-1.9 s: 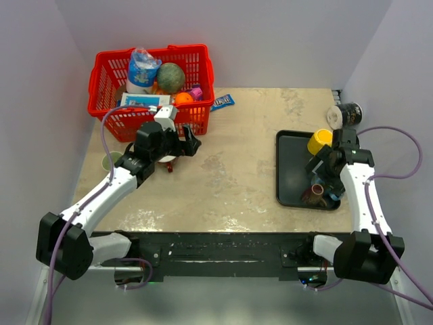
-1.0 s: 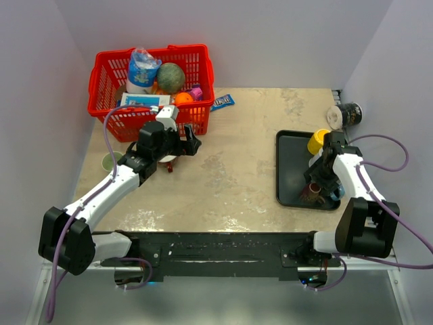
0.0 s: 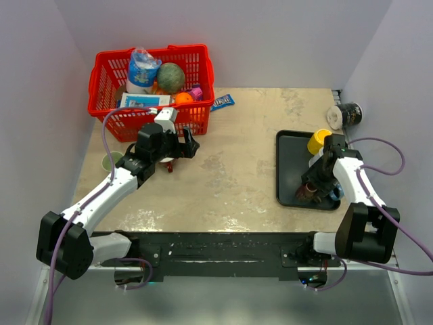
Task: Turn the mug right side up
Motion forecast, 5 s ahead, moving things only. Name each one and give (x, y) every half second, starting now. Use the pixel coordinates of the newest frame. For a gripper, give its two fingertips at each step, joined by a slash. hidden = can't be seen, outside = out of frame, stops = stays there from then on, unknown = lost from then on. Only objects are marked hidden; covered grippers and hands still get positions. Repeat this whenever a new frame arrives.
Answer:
dark brown mug: (306, 192) (299, 176) (284, 152) (269, 126) (265, 108) (258, 94) (258, 86) stops
robot's left gripper: (177, 143)/(198, 145) (178, 142)/(199, 144) (188, 137)/(207, 141) (217, 134)/(229, 145) (230, 126)/(240, 139) (238, 107)/(248, 123) (249, 96)/(255, 111) (256, 91)/(255, 106) (257, 96)/(256, 103) (256, 100)/(256, 101) (255, 104)/(255, 105)
robot's right gripper: (304, 185)/(315, 194) (300, 169)/(309, 179) (286, 146)/(291, 158) (275, 121)/(275, 134) (270, 104)/(270, 117) (268, 91)/(266, 104) (270, 84)/(266, 97) (270, 83)/(265, 96) (267, 85)/(262, 98) (269, 86)/(263, 99) (268, 90)/(263, 103)

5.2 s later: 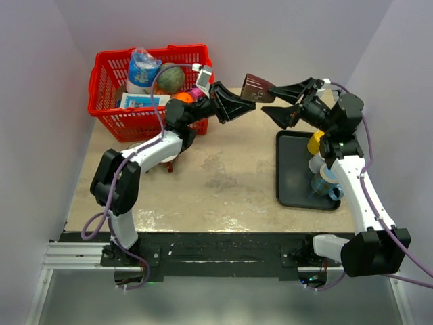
dark brown mug: (258, 89) (250, 88) (224, 112) (210, 134) hidden hidden hidden hidden hidden hidden hidden
blue butterfly mug: (327, 181) (327, 181) (327, 181) (327, 181) (327, 181) (327, 181) (327, 181) (327, 181) (327, 181) (321, 179) (312, 176)
robot's left gripper: (255, 104)/(255, 105) (249, 100)/(249, 101) (220, 127)/(221, 128) (199, 154)/(201, 154) (191, 161)/(193, 161) (189, 159)/(193, 159) (181, 157)/(198, 156) (177, 142)/(200, 141) (183, 142)/(206, 142) stops
robot's right gripper: (268, 90)/(262, 108) (264, 96)/(260, 119) (266, 98)/(271, 117) (267, 111)/(279, 129) (269, 117)/(282, 134) (269, 119)/(282, 135) (272, 123)/(287, 139) (294, 134)/(317, 143) (325, 163)/(348, 177) (328, 167)/(345, 185) (311, 164)/(324, 184)

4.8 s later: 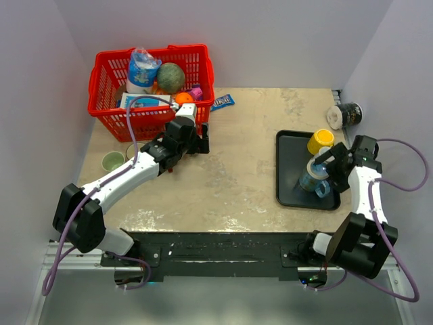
blue butterfly mug: (315, 177) (309, 176) (304, 177) (301, 176) (302, 176) (299, 173) (293, 168) (279, 144) (261, 122) (256, 102) (254, 98)
robot's left gripper: (184, 141)/(207, 142) (184, 141)/(207, 143) (185, 142)/(209, 143) (187, 142)/(210, 144) (187, 143)/(210, 144) (188, 143)/(210, 145) (188, 143)/(211, 145) (197, 142)/(219, 144) (216, 136)/(234, 142) (232, 118)/(245, 126) (240, 121)/(249, 123)
robot's right gripper: (316, 164)/(330, 184) (307, 164)/(322, 182) (297, 166)/(313, 181) (295, 175)/(313, 187) (293, 179)/(306, 186) (297, 182)/(300, 184) (291, 176)/(295, 178) (280, 151)/(284, 153) (263, 128)/(266, 131) (259, 111)/(260, 114) (256, 104)/(257, 106)

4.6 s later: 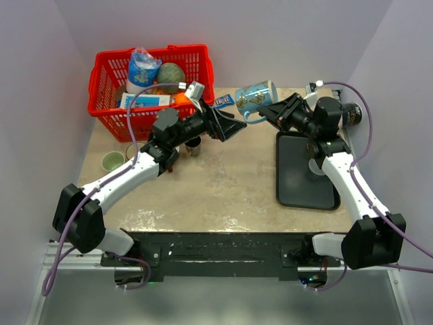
blue butterfly mug: (256, 100) (253, 97) (249, 93) (248, 92) (250, 93) (252, 98) (251, 104) (244, 113) (233, 122) (224, 128) (220, 135)
robot's left gripper: (234, 116)/(246, 123) (242, 121)/(250, 122) (248, 116)/(250, 115) (250, 115)/(249, 113) (249, 111)/(248, 110) (248, 115)/(249, 114) (247, 120)/(249, 118) (240, 127)/(242, 125) (224, 131)/(229, 131) (219, 137)/(223, 137) (214, 144)/(219, 144)
robot's right gripper: (258, 109)/(259, 112) (256, 103)/(256, 105) (252, 107)/(252, 109) (251, 108)/(252, 109) (249, 112)/(250, 113) (248, 117)/(250, 119) (246, 118)/(251, 125) (248, 121)/(260, 131) (255, 127)/(270, 140) (256, 131)/(272, 145) (257, 134)/(273, 148)

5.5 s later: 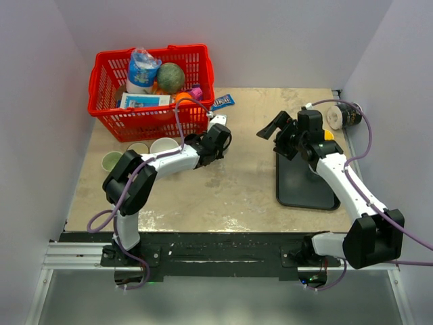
light grey footed mug: (323, 162) (323, 162) (323, 162) (323, 162) (323, 162) (322, 162) (317, 162) (308, 161) (301, 159) stops
robot's left gripper: (213, 148)/(218, 149) (206, 143)/(225, 146) (209, 133)/(232, 136) (203, 124)/(226, 126) (197, 123)/(220, 124) (195, 118)/(217, 119) (193, 118)/(216, 118) (192, 125)/(214, 125) stops
robot's right gripper: (258, 134)/(274, 148) (262, 135)/(279, 150) (299, 129)/(321, 141) (331, 145)/(351, 159) (318, 159)/(342, 166) (314, 161)/(338, 162) (304, 161)/(326, 162) (297, 158)/(317, 160) (294, 165)/(308, 165) (298, 166)/(306, 166) (302, 164)/(307, 164)

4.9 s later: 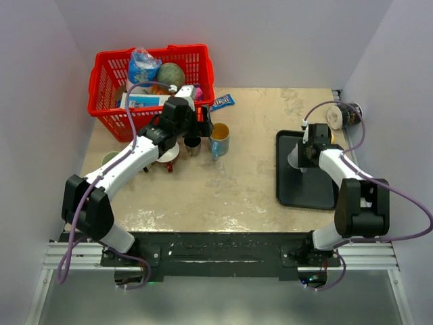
light grey footed mug: (298, 157) (298, 156) (294, 153) (288, 153) (285, 156) (278, 151) (271, 145) (270, 144) (269, 143) (267, 138) (265, 132)
robot's left gripper: (191, 127)/(213, 127) (191, 129)/(213, 128) (192, 130)/(213, 130) (197, 129)/(218, 129) (202, 129)/(222, 129) (225, 134)/(242, 142) (231, 146)/(245, 158) (243, 148)/(256, 162) (251, 149)/(265, 163) (253, 135)/(268, 145) (251, 133)/(257, 136)
robot's right gripper: (301, 164)/(307, 164) (302, 162)/(305, 162) (297, 160)/(300, 160) (285, 149)/(287, 150) (285, 154)/(287, 155) (279, 146)/(281, 148) (275, 137)/(275, 139) (271, 137)/(271, 139) (272, 133)/(272, 134) (271, 123)/(271, 125) (267, 122)/(267, 123)

